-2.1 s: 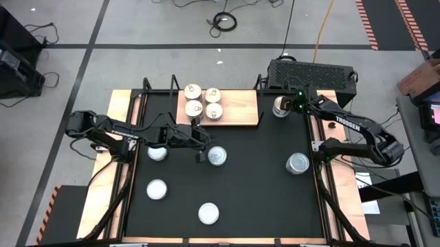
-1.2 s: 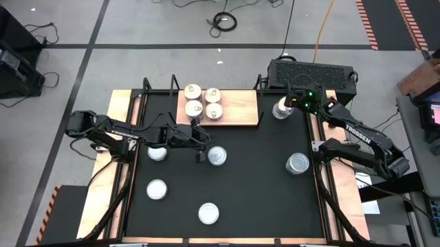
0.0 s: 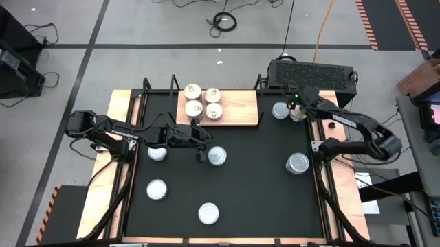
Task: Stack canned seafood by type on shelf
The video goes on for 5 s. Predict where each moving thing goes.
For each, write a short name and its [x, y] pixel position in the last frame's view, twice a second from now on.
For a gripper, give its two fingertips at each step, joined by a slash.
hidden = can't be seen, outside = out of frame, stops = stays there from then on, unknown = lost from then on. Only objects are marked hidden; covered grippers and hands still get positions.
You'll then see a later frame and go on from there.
small gold pull-tab can: [298, 114] [298, 114] [297, 115] [293, 120] [284, 132] [280, 143] [280, 144] [271, 149] [250, 158] [248, 159] [245, 160]
left gripper: [215, 137]/[215, 140] [215, 137]/[215, 140] [215, 137]/[215, 140] [215, 137]/[215, 140] [215, 137]/[215, 140] [215, 137]/[215, 140] [215, 137]/[215, 140] [215, 137]/[215, 140] [217, 140]/[217, 142] [226, 148]/[226, 151] [236, 156]/[235, 159]
right gripper: [296, 106]/[292, 119] [296, 106]/[292, 119] [296, 107]/[292, 120] [291, 112]/[288, 125] [282, 123]/[280, 138] [278, 133]/[278, 148] [277, 135]/[278, 150] [269, 141]/[272, 157] [251, 150]/[256, 166] [254, 151]/[259, 168] [257, 152]/[262, 169]

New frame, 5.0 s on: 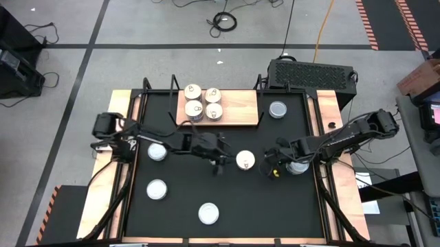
small gold pull-tab can: [245, 160] [245, 160] [245, 160] [245, 160] [245, 160] [245, 160] [246, 160] [246, 163] [245, 166] [249, 156] [245, 132]
left gripper: [236, 156]/[235, 159] [241, 147]/[233, 156] [248, 149]/[234, 160] [250, 152]/[236, 164] [252, 154]/[237, 167] [251, 154]/[238, 168] [250, 155]/[239, 168] [250, 156]/[240, 169] [248, 158]/[239, 172] [251, 148]/[242, 163] [247, 123]/[238, 139]

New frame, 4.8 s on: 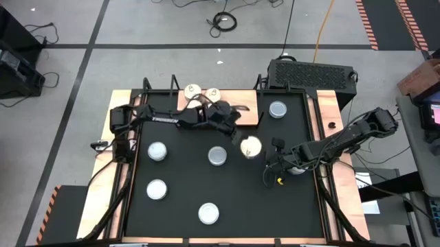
small gold pull-tab can: [251, 147] [236, 110] [219, 89] [215, 87] [213, 86] [212, 91] stops
left gripper: [253, 139]/[244, 154] [237, 101]/[229, 116] [218, 81]/[213, 97] [214, 79]/[210, 95] [212, 79]/[208, 94] [212, 83]/[206, 98] [212, 84]/[207, 99] [214, 83]/[206, 101] [210, 74]/[203, 91] [223, 88]/[219, 106] [228, 137]/[225, 146]

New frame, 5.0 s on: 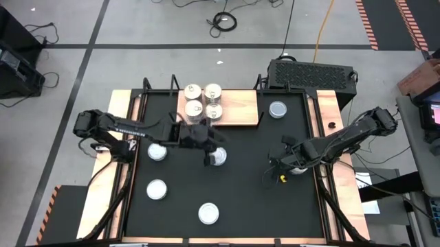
left gripper: [228, 137]/[225, 146] [225, 161]/[225, 163] [223, 172]/[222, 174] [221, 178]/[220, 180] [221, 176]/[221, 179] [222, 175]/[221, 177] [222, 175]/[221, 178] stops
right gripper: [265, 155]/[270, 172] [278, 151]/[283, 167] [279, 142]/[282, 158] [282, 139]/[283, 155] [285, 144]/[287, 161] [288, 150]/[291, 167] [290, 152]/[293, 169] [293, 153]/[295, 171] stops

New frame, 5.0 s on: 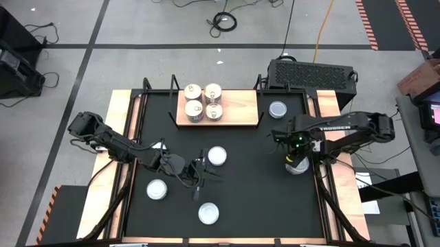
wide silver can: [298, 163] [294, 167] [291, 171] [288, 170] [288, 167] [288, 162] [288, 153] stops
wide gold pull-tab can: [296, 165] [292, 169] [289, 172] [288, 173] [287, 173] [287, 173] [287, 173] [287, 173] [287, 173] [285, 175] [274, 187]
left gripper: [223, 176]/[221, 181] [223, 176]/[221, 182] [223, 176]/[221, 182] [223, 176]/[221, 182] [223, 176]/[221, 182] [223, 176]/[221, 182] [223, 176]/[221, 182] [225, 176]/[223, 182] [235, 175]/[233, 181] [242, 177]/[240, 183] [238, 190]/[236, 197]
right gripper: [294, 154]/[295, 172] [291, 158]/[292, 176] [290, 161]/[290, 179] [288, 161]/[287, 177] [288, 158]/[287, 175] [289, 154]/[287, 170] [288, 144]/[287, 161] [285, 143]/[287, 161] [283, 154]/[287, 172] [279, 166]/[286, 182] [269, 177]/[277, 192]

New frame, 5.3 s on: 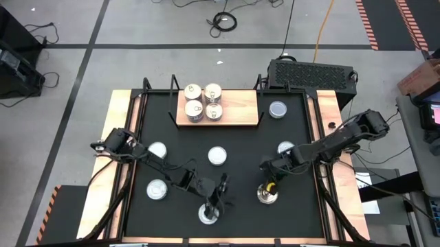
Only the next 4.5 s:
wide gold pull-tab can: [267, 193] [267, 193] [267, 193] [254, 185] [246, 178] [244, 176] stops
left gripper: [236, 198]/[234, 205] [247, 197]/[244, 205] [258, 193]/[254, 202] [259, 186]/[252, 199] [254, 177]/[246, 192] [250, 171]/[242, 188] [248, 169]/[239, 186] [248, 169]/[240, 185] stops
right gripper: [263, 184]/[272, 198] [263, 185]/[272, 200] [263, 185]/[272, 201] [253, 177]/[260, 193] [250, 172]/[257, 189] [255, 176]/[262, 194] [261, 183]/[269, 200] stops

